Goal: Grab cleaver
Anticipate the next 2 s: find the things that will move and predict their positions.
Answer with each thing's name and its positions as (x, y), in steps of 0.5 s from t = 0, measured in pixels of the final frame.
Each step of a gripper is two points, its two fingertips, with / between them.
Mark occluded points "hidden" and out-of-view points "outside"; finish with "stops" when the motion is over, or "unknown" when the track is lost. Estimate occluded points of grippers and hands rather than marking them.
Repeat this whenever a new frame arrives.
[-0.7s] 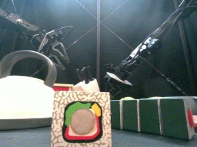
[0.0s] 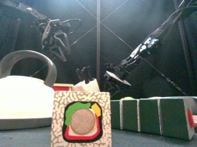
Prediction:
left gripper: (65, 61)/(70, 54) (65, 63)/(70, 58) (70, 68)/(77, 62) (73, 74)/(80, 69) (75, 76)/(82, 72)
right gripper: (103, 92)/(109, 98) (102, 91)/(108, 97) (101, 93)/(108, 98) (100, 93)/(107, 99) (99, 95)/(107, 100)

